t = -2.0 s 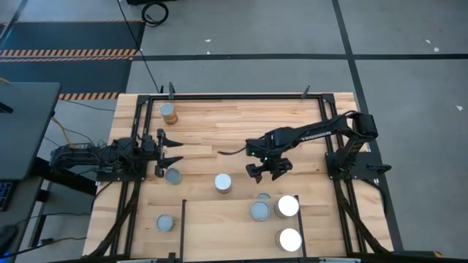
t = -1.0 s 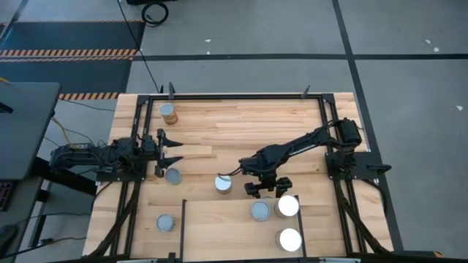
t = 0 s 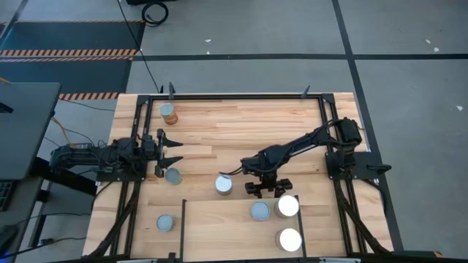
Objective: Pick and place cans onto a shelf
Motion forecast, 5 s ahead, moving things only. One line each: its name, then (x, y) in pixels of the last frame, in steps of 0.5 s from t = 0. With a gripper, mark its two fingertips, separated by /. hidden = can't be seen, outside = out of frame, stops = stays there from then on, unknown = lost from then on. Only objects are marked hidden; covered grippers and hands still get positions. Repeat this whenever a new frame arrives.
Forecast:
short can with green and orange label: (263, 200) (263, 196) (262, 192) (261, 189) (258, 190) (257, 187) (255, 173) (252, 151) (253, 182) (254, 212) (257, 229)
robot's right gripper: (260, 203)/(274, 202) (254, 188)/(267, 188) (251, 187)/(269, 186) (251, 194)/(267, 192) (250, 193)/(264, 191) (248, 189)/(263, 188) (253, 183)/(266, 181) (249, 158)/(259, 155) (245, 186)/(247, 172) (259, 222)/(256, 203) (262, 250)/(257, 231)

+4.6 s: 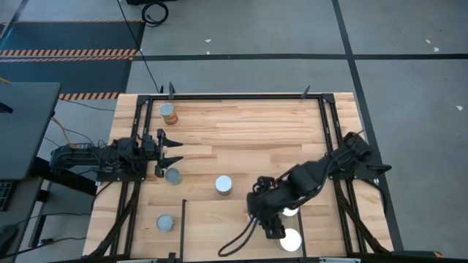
short can with green and orange label: (255, 214) (258, 233) (258, 248) (252, 245) (255, 243) (257, 241) stops
robot's left gripper: (184, 145)/(183, 157) (184, 145)/(184, 157) (184, 145)/(184, 157) (184, 145)/(184, 157) (184, 145)/(184, 157) (184, 145)/(184, 157) (184, 145)/(184, 157) (184, 145)/(184, 157) (184, 145)/(184, 157) (183, 141)/(184, 153) (182, 137)/(182, 144)
robot's right gripper: (261, 226)/(259, 208) (262, 246)/(258, 227) (264, 262)/(256, 242) (259, 252)/(252, 234) (263, 252)/(254, 233) (264, 252)/(255, 232) (264, 252)/(255, 230) (265, 251)/(257, 229) (265, 249)/(256, 226) (263, 167)/(256, 145) (262, 99)/(271, 81)

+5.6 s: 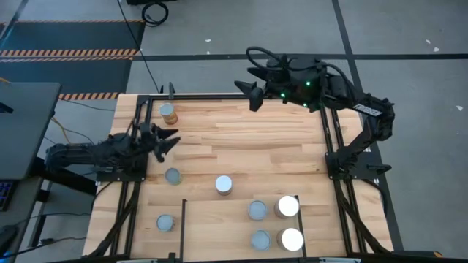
tall can with orange label: (168, 114) (168, 114) (168, 114) (168, 114) (169, 114) (169, 115) (170, 115) (169, 116) (169, 117) (173, 114) (187, 121)
robot's left gripper: (179, 129)/(181, 137) (166, 103)/(175, 105) (160, 104)/(174, 101) (157, 106)/(172, 101) (158, 107)/(172, 103) (160, 111)/(175, 108) (162, 111)/(176, 109) (160, 113)/(175, 112) (161, 117)/(176, 116) (162, 113)/(175, 112) (174, 113)/(188, 113)
robot's right gripper: (235, 80)/(248, 69) (234, 86)/(247, 73) (238, 90)/(246, 76) (246, 84)/(253, 70) (247, 82)/(254, 68) (247, 81)/(255, 67) (251, 86)/(258, 73) (254, 93)/(260, 79) stops

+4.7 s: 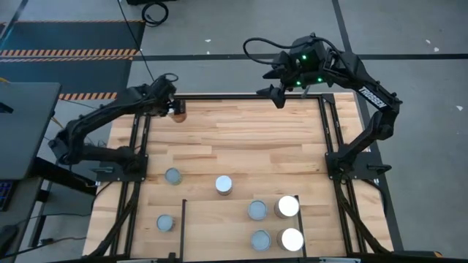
tall can with orange label: (175, 113) (196, 137) (212, 182) (219, 204) (221, 208) (223, 213) (226, 212) stops
robot's left gripper: (168, 110)/(181, 110) (184, 127)/(197, 128) (202, 180)/(214, 189) (213, 204)/(223, 218) (216, 202)/(221, 221) (226, 201)/(216, 219) (235, 204)/(221, 217) stops
robot's right gripper: (256, 93)/(263, 79) (258, 95)/(263, 79) (274, 119)/(275, 101) (287, 143)/(285, 125) (292, 159)/(290, 137) (289, 165)/(289, 145) stops

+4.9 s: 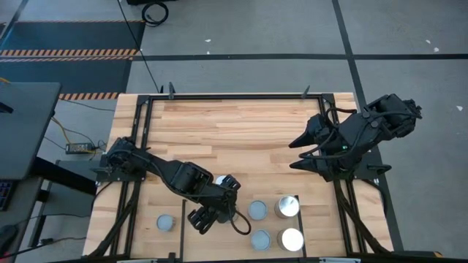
tall can with orange label: (223, 184) (223, 184) (223, 184) (223, 184) (223, 184) (223, 184) (223, 184) (224, 187) (225, 189) (227, 184) (227, 166)
robot's left gripper: (233, 202)/(218, 218) (235, 198)/(220, 214) (236, 203)/(220, 219) (227, 189)/(215, 208) (213, 157)/(208, 174) (223, 164)/(214, 177) (226, 170)/(213, 182) (228, 174)/(215, 185) (231, 182)/(218, 194) (235, 184)/(222, 196) (232, 159)/(225, 171)
robot's right gripper: (290, 167)/(289, 147) (289, 167)/(289, 147) (289, 167)/(288, 148) (291, 170)/(289, 151) (283, 154)/(281, 135) (277, 127)/(278, 108) (275, 112)/(281, 96) (273, 110)/(280, 96) (272, 110)/(280, 97) (272, 114)/(279, 102) (273, 115)/(279, 103)

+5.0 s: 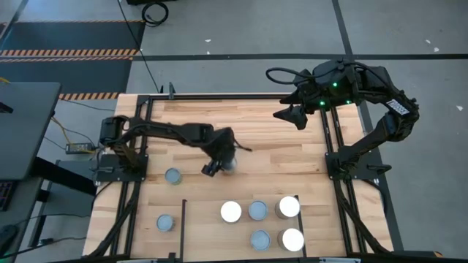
tall can with orange label: (227, 164) (219, 159) (220, 157) (221, 155) (221, 156) (216, 162) (209, 187) (214, 240) (224, 244) stops
robot's left gripper: (231, 157)/(224, 170) (221, 149)/(218, 162) (219, 147)/(218, 160) (220, 144)/(218, 161) (224, 145)/(223, 160) (223, 148)/(222, 164) (206, 170)/(196, 193) (216, 231)/(197, 254) (230, 234)/(212, 249) (233, 236)/(214, 248) (235, 244)/(216, 253)
robot's right gripper: (273, 115)/(279, 103) (273, 116)/(280, 103) (274, 118)/(279, 102) (276, 121)/(279, 103) (279, 125)/(281, 107) (284, 132)/(286, 114) (281, 128)/(287, 112) (277, 135)/(283, 119) stops

